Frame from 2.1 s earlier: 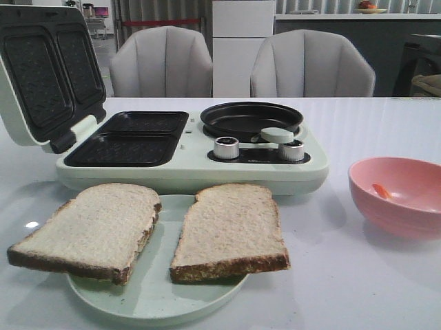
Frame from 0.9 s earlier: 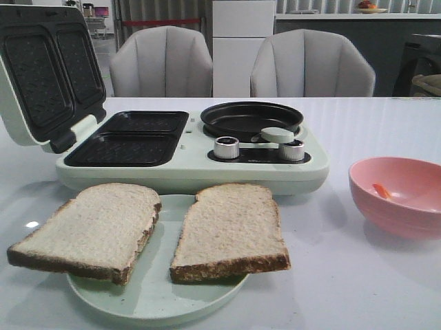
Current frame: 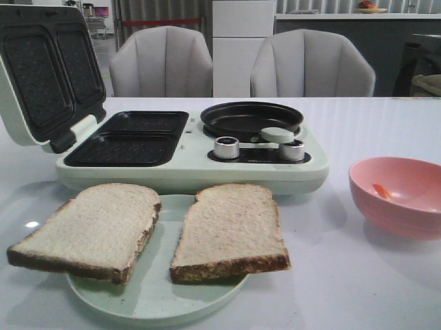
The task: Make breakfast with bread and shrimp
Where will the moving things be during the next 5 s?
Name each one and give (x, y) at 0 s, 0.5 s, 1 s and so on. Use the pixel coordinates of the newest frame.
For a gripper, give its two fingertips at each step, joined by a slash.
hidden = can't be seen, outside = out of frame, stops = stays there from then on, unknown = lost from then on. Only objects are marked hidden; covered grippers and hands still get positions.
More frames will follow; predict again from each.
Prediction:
bread slice: (90, 232) (90, 232) (90, 232) (90, 232) (90, 232) (90, 232) (94, 230) (100, 193) (116, 96) (125, 26) (147, 48)
robot's left gripper: outside outside outside outside outside (40, 190)/(34, 260) (59, 204)/(56, 251) (52, 200)/(52, 221) (17, 42)/(26, 65) outside/(52, 2) (89, 24)/(95, 39)

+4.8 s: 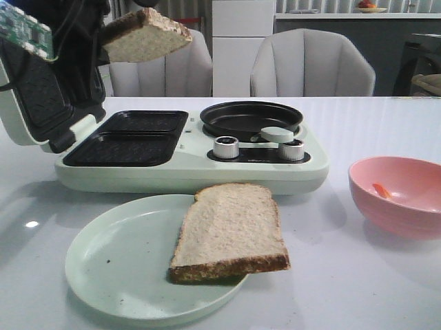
bread slice: (142, 36) (154, 65) (149, 90) (145, 108) (142, 118) stops
robot's left gripper: (74, 7)/(82, 24) (104, 38)/(109, 52) (110, 68)/(114, 81) (106, 63)/(115, 94) (86, 47)/(106, 78) outside outside stops
robot's right gripper: outside outside outside outside outside outside outside outside (355, 197)/(410, 231) (261, 217)/(311, 245) (235, 228)/(270, 248)

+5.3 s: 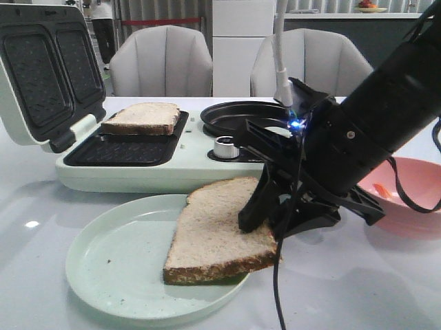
bread slice: (223, 232) (172, 176) (121, 121) (124, 129) (128, 136) stops
mint green sandwich maker lid: (48, 76) (48, 76) (48, 76) (48, 76) (48, 76) (48, 76) (48, 76) (56, 74) (114, 102) (121, 108) (123, 112)
robot's right gripper: (241, 226)/(261, 237) (211, 91)/(229, 104) (131, 100)/(146, 111) (130, 76)/(166, 97) (306, 19)/(359, 16) outside outside outside outside outside outside

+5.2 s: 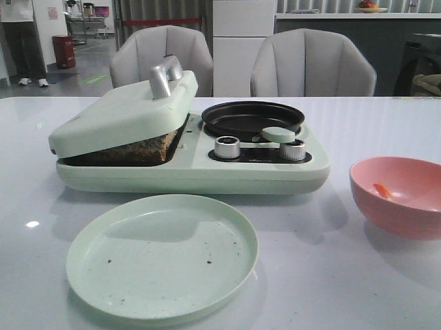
pink bowl: (401, 197) (401, 197) (402, 197) (389, 146) (319, 54) (273, 22) (267, 34) (269, 55) (291, 28) (372, 113) (418, 173)
orange shrimp: (385, 195) (385, 195) (387, 194) (374, 150) (313, 73) (270, 50) (258, 77) (252, 119) (251, 125) stops
robot's right gripper: outside outside outside outside outside outside outside (267, 20)/(268, 5) outside outside outside

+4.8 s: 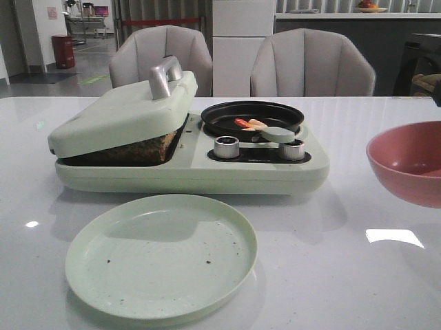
pink bowl: (419, 164) (418, 186) (418, 190) stops

